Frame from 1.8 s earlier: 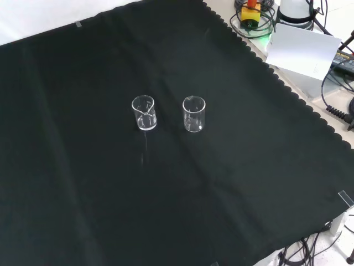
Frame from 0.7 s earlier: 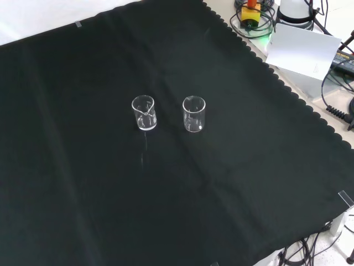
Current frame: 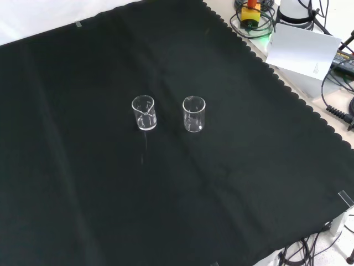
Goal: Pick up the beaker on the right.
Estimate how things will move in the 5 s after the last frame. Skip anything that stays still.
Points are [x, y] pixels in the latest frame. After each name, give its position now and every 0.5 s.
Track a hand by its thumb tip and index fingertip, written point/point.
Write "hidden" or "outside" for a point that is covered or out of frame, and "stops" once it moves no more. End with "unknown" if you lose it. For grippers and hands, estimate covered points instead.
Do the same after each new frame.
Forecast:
five-fingered robot hand: outside [158, 27]/[119, 18] [152, 45]/[114, 40] [150, 64]/[112, 62] [147, 81]/[111, 85] [150, 86]/[115, 91] [158, 87]/[117, 88] [153, 87]/[126, 90] [155, 92]/[126, 98] [158, 97]/[125, 104] [159, 100]/[125, 109]

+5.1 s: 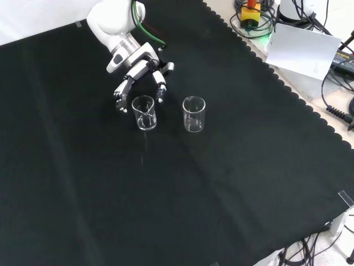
clear glass beaker: [144, 112] [144, 113] [144, 113] [144, 114] [145, 114] [145, 114] [146, 114] [150, 112] [147, 104] [144, 88] [146, 85]
five-fingered robot hand: [160, 101]/[124, 110] [161, 102]/[126, 112] [162, 103]/[127, 114] [163, 105]/[127, 114] [161, 107]/[125, 115] [162, 109]/[127, 119] [164, 111]/[131, 122] [165, 111]/[138, 119] [162, 106]/[133, 110] [160, 91]/[130, 95] [163, 88]/[132, 93]

